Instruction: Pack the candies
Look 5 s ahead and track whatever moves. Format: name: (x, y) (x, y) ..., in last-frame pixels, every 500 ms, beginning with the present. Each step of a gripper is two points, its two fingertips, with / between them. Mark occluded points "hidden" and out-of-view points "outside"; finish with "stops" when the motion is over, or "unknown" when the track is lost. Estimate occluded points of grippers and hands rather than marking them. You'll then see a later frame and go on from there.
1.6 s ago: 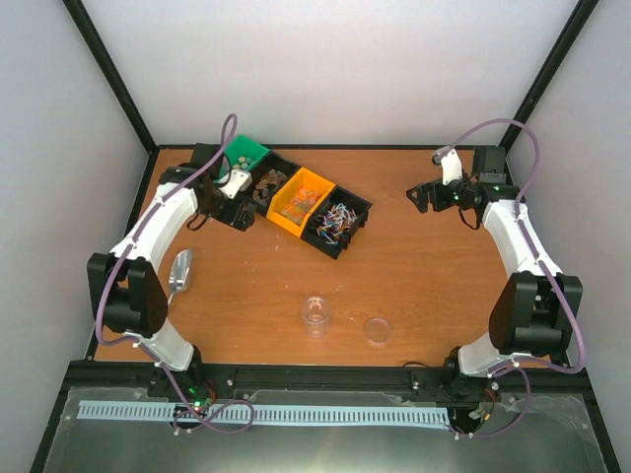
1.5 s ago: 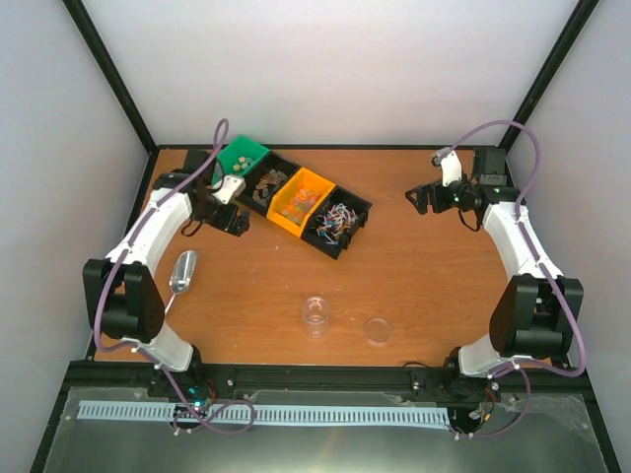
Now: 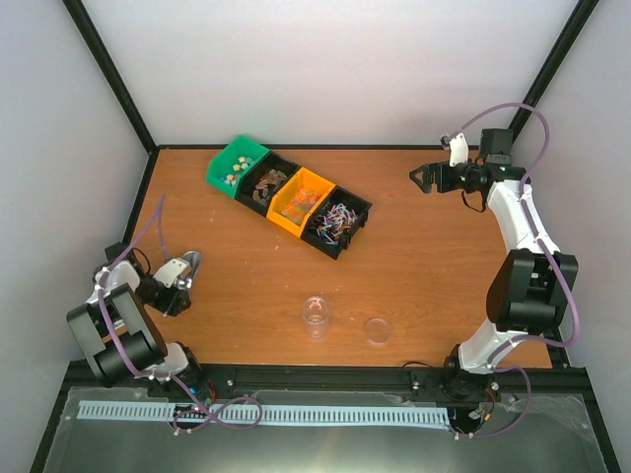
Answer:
metal scoop: (185, 273) (202, 263) (226, 255) (279, 259) (289, 253) (292, 251) (302, 232) (302, 233) (301, 236) (301, 234) (291, 229)
robot's left gripper: (170, 295)/(189, 304) (180, 295)/(182, 296) (214, 273)/(215, 276) (260, 274)/(260, 277) (269, 265)/(270, 267) (269, 262)/(269, 264) (255, 229)/(264, 251) (270, 232)/(275, 249) (274, 236)/(277, 245) (275, 241)/(276, 244) (266, 238)/(268, 240)
robot's right gripper: (411, 176)/(438, 170) (408, 173)/(434, 166) (368, 190)/(387, 173) (317, 228)/(322, 203) (298, 240)/(300, 226) (300, 237)/(300, 235) (318, 217)/(318, 216) (316, 219)/(316, 218) (316, 222)/(316, 220) (316, 221)/(315, 219) (328, 190)/(337, 177)

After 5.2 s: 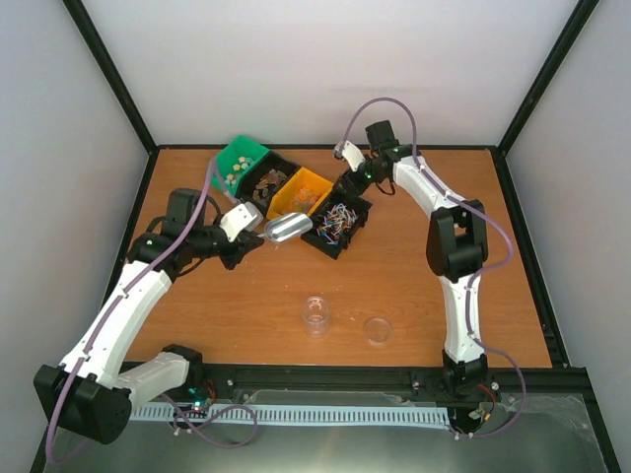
metal scoop: (284, 229) (277, 227) (286, 233) (291, 237) (293, 243) (297, 244) (305, 247) (316, 251) (325, 255) stops
green candy bin: (238, 166) (238, 166) (253, 161) (266, 159) (272, 159) (274, 159) (276, 159) (277, 159) (278, 160) (278, 162) (277, 166)
black bin of brown candies: (268, 183) (268, 183) (280, 183) (289, 184) (292, 184) (294, 184) (294, 184) (294, 184) (294, 186) (296, 189) (297, 193)
yellow candy bin: (301, 202) (301, 202) (307, 207) (311, 211) (312, 214) (313, 215) (313, 215) (314, 216) (315, 217) (317, 220) (319, 222)
black bin of lollipops: (336, 223) (336, 223) (334, 236) (330, 247) (330, 250) (330, 250) (330, 250) (330, 251) (332, 253) (335, 257) (339, 259)
robot's left gripper: (261, 238)/(262, 240) (257, 235)/(259, 237) (269, 239)/(270, 241) (277, 235)/(278, 237) (282, 241)/(283, 244) (288, 239)/(289, 241) (292, 243)/(293, 246) (296, 255)/(297, 257) (313, 261)/(314, 263) (319, 264)/(320, 266) (309, 267)/(310, 269)
robot's right gripper: (334, 190)/(345, 178) (345, 199)/(349, 194) (352, 220)/(354, 219) (350, 233)/(353, 232) (351, 237)/(354, 236) (352, 238)/(355, 237) (352, 238)/(355, 237) (351, 239)/(354, 238) (351, 241)/(354, 240) (355, 244)/(358, 244) (361, 247)/(363, 246)

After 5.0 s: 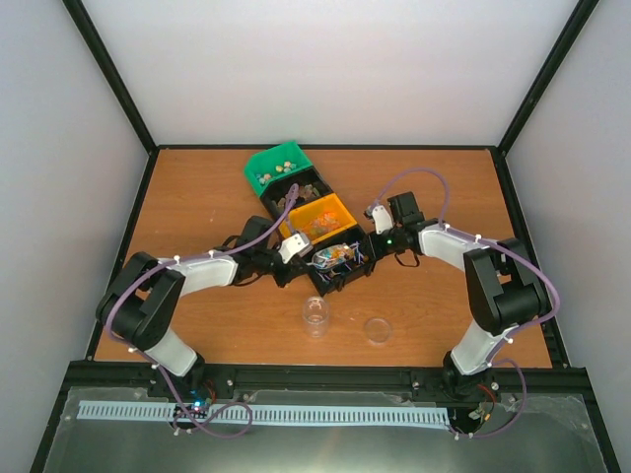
metal scoop: (328, 257) (323, 253) (307, 258) (287, 277) (279, 297) (278, 300) (279, 300) (281, 300) (283, 298) (285, 296) (288, 293)
robot's left gripper: (309, 267)/(310, 269) (307, 267)/(308, 269) (286, 261)/(287, 263) (258, 284)/(258, 287) (249, 298)/(248, 301) (248, 298)/(248, 301) (251, 296)/(251, 299) (254, 297)/(254, 300) (256, 296)/(256, 299) (259, 294)/(259, 297) (263, 287)/(263, 290)
robot's right gripper: (360, 246)/(363, 246) (362, 248)/(365, 247) (364, 247)/(366, 246) (364, 247)/(367, 246) (364, 247)/(366, 245) (356, 244)/(363, 241) (348, 241)/(368, 232) stops

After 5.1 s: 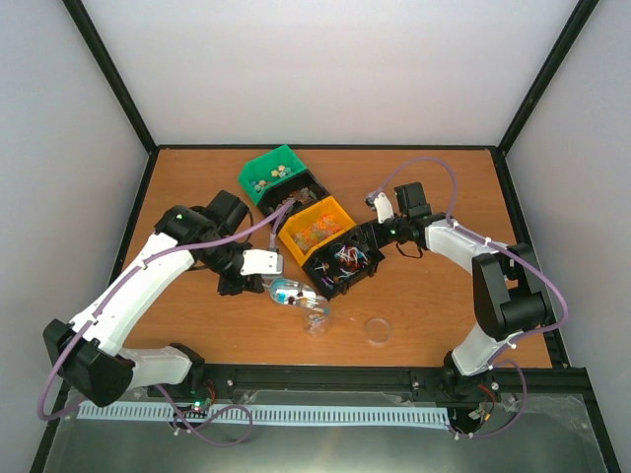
metal scoop: (289, 292) (292, 299) (292, 294) (303, 266) (312, 257) (319, 262) (331, 258) (339, 257) (337, 256) (331, 259) (321, 267)
robot's left gripper: (263, 288)/(263, 291) (267, 293)/(266, 296) (266, 286)/(266, 289) (282, 258)/(283, 261) (296, 252)/(297, 254) (304, 262)/(305, 264) (316, 259)/(317, 261) (323, 265)/(324, 267) (319, 265)/(320, 267) (312, 268)/(313, 270) (307, 264)/(309, 266)
robot's right gripper: (347, 238)/(371, 229) (347, 240)/(371, 230) (347, 240)/(371, 230) (358, 245)/(378, 236) (366, 256)/(376, 253) (364, 255)/(372, 254) (365, 253)/(369, 252) stops

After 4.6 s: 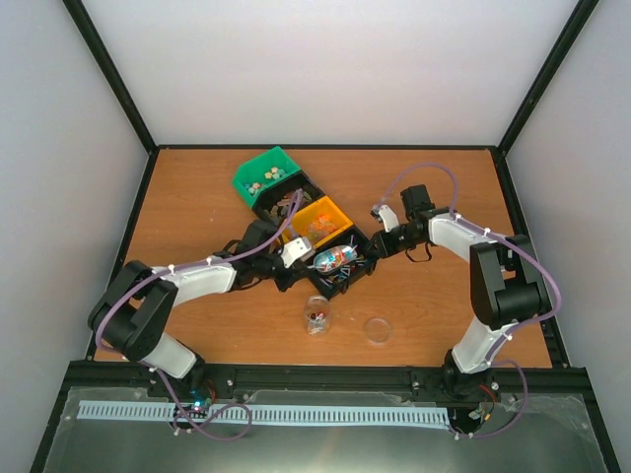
metal scoop: (329, 259) (318, 270) (306, 281) (290, 298) (284, 303) (282, 302) (282, 299) (284, 303) (285, 298) (287, 269) (283, 235)
robot's left gripper: (311, 270)/(312, 272) (305, 262)/(306, 265) (283, 281)/(284, 283) (260, 300)/(260, 303) (254, 308)/(255, 311) (256, 302)/(256, 304) (255, 297)/(255, 300) (257, 299)/(257, 302) (257, 296)/(257, 299) (262, 261)/(263, 263) (265, 231)/(266, 234)
robot's right gripper: (365, 251)/(368, 250) (365, 252)/(369, 250) (361, 259)/(377, 252) (360, 257)/(380, 247) (358, 252)/(379, 241) (361, 249)/(382, 240) (362, 248)/(383, 239) (363, 248)/(383, 239) (363, 248)/(383, 239) (362, 246)/(381, 237) (350, 229)/(368, 220)

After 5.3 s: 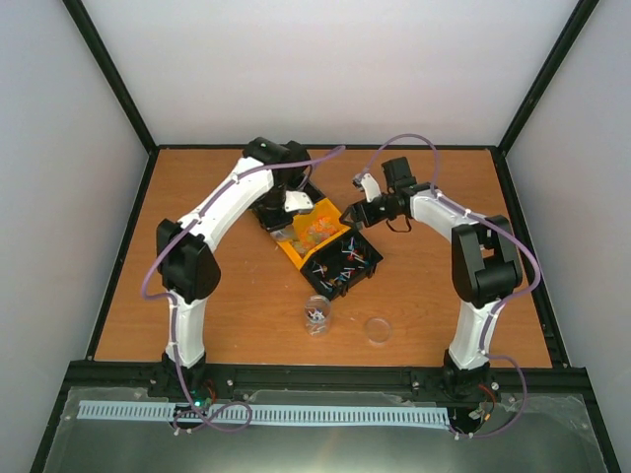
metal scoop: (282, 232) (287, 234) (298, 234) (309, 234) (317, 233) (309, 236) (304, 237) (299, 244) (292, 265) (288, 277) (284, 289)
green candy bin: (266, 176) (266, 176) (265, 177) (265, 177) (264, 177) (261, 183) stops
robot's left gripper: (269, 228)/(270, 230) (275, 232)/(276, 234) (281, 234)/(282, 236) (300, 243)/(301, 244) (301, 245)/(303, 247) (290, 244)/(291, 246) (281, 254)/(282, 256) (275, 251)/(276, 253) (260, 276)/(260, 279) (250, 289)/(250, 292) (252, 293)/(252, 296)
robot's right gripper: (340, 221)/(357, 213) (332, 217)/(343, 212) (332, 216)/(335, 215) (333, 216)/(336, 215) (334, 216)/(336, 215) (334, 218)/(336, 217) (337, 222)/(341, 220) (338, 223)/(352, 214) (339, 217)/(358, 202) (340, 219)/(359, 203) (342, 223)/(361, 207)

